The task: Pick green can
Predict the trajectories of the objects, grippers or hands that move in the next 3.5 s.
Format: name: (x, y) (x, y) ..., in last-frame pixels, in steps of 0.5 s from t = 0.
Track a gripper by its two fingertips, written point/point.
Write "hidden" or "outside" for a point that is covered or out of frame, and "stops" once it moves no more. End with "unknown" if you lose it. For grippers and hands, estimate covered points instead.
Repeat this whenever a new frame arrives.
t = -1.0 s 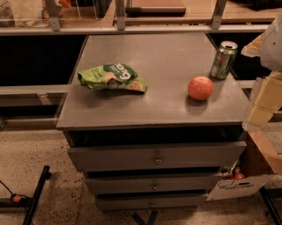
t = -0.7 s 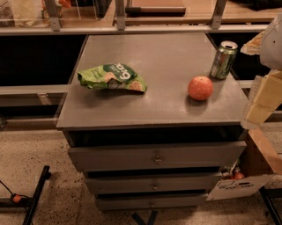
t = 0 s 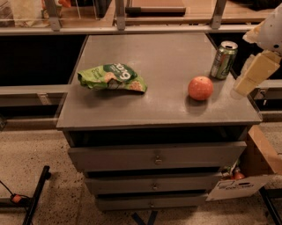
robot gripper: (235, 95)/(244, 38) (226, 81)/(243, 36) (221, 73)/(242, 36) (215, 69)/(239, 37) (211, 65)/(234, 39) (210, 62)/(225, 45) (213, 58)/(220, 47) (215, 55)/(222, 44)

